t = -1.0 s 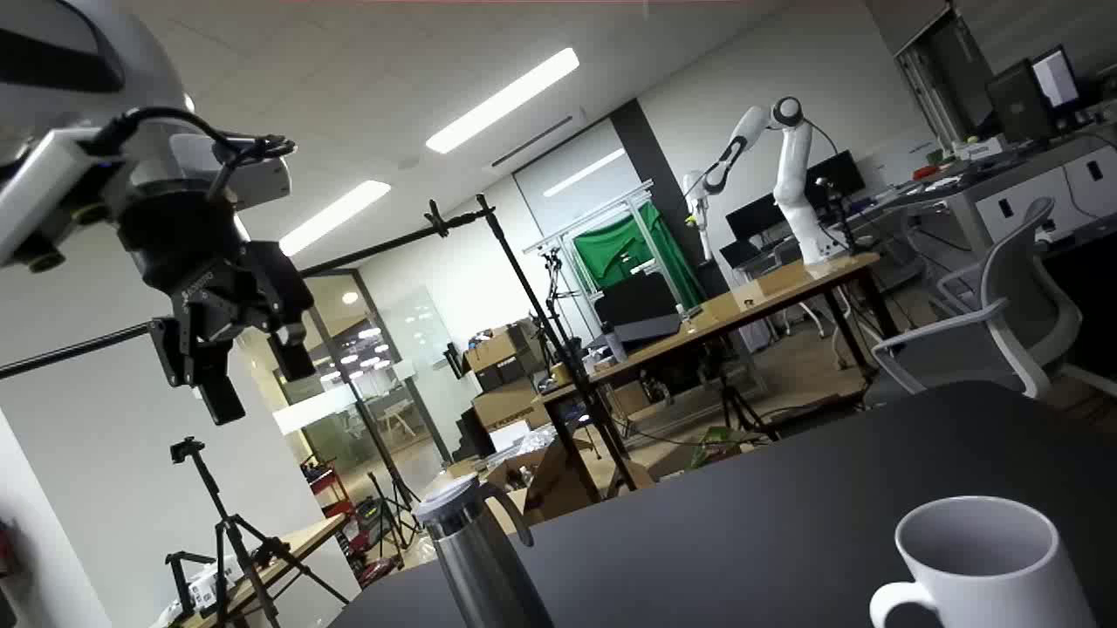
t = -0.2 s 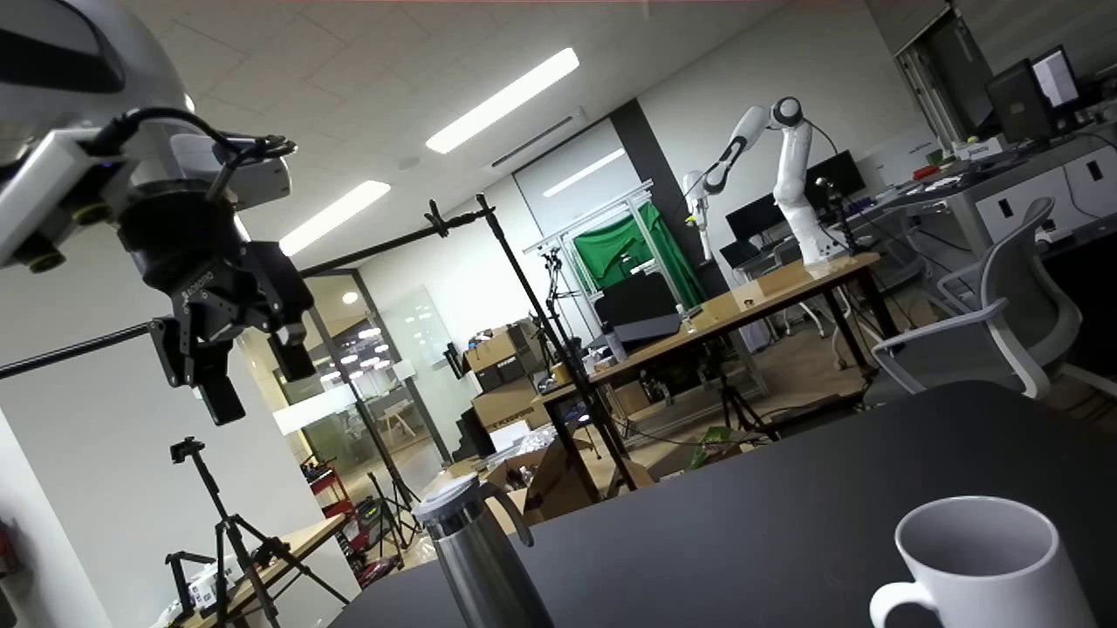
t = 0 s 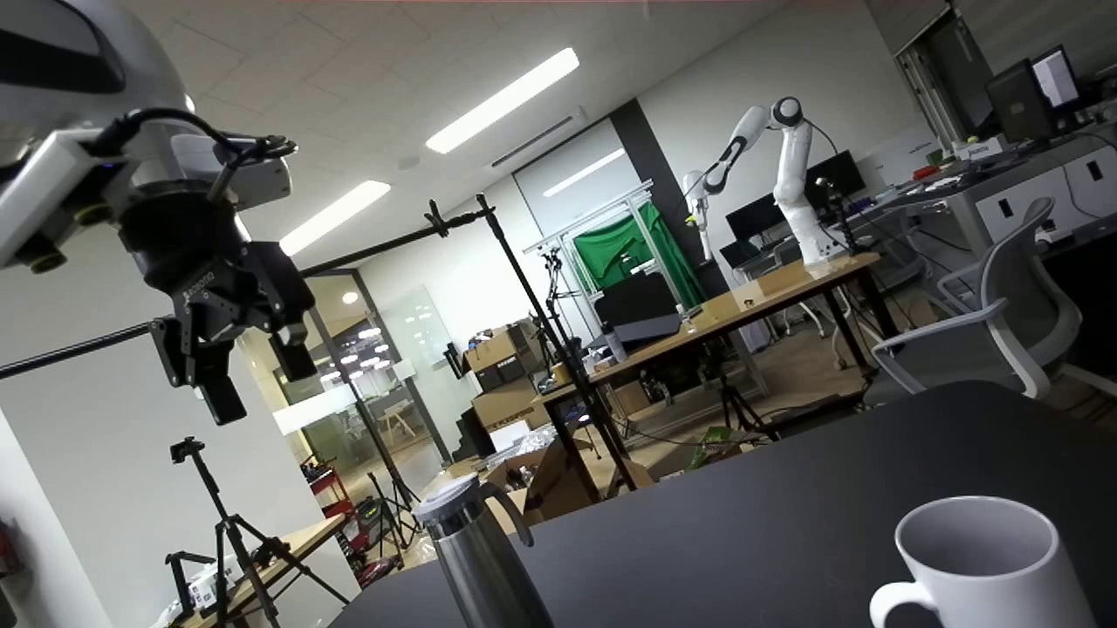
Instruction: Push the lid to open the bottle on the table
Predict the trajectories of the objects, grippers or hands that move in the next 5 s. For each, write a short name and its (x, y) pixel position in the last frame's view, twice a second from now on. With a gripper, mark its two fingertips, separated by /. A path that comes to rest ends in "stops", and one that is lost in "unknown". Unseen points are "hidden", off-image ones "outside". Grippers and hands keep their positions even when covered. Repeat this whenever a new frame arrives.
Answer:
gripper: (304, 380)/(237, 421) (371, 388)/(336, 407) (412, 416)/(410, 417) (427, 465)/(426, 465) (440, 490)/(440, 491) (441, 491)/(440, 491) (438, 492)/(438, 492) (431, 493)/(430, 494) (433, 457)/(433, 457) (428, 415)/(412, 424) (420, 395)/(380, 422)

